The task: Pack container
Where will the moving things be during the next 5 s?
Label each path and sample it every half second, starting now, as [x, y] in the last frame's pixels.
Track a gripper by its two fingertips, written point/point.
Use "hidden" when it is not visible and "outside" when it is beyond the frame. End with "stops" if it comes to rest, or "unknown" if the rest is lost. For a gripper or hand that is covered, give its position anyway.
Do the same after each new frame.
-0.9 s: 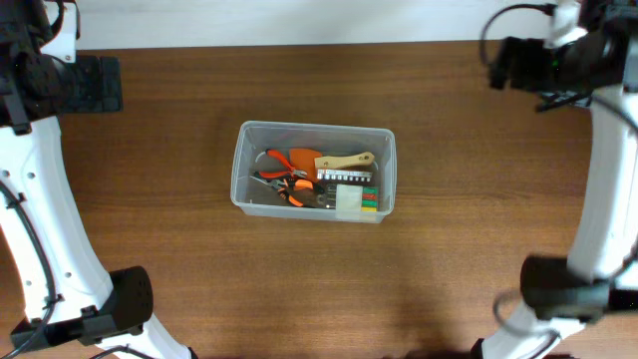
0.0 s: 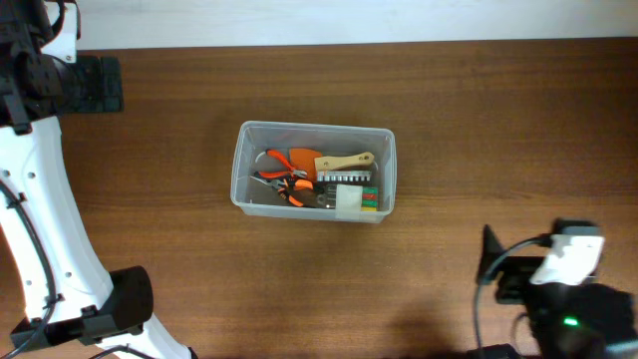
robot's left gripper: [46, 79]/[120, 80] [46, 79]/[120, 80] [46, 79]/[120, 80] [46, 79]/[120, 80] [47, 79]/[120, 80] [51, 90]/[130, 87] [136, 206]/[196, 206] [163, 226]/[218, 231] stops
robot's right gripper: [481, 226]/[546, 227] [457, 249]/[509, 253] [453, 253]/[504, 257] stops

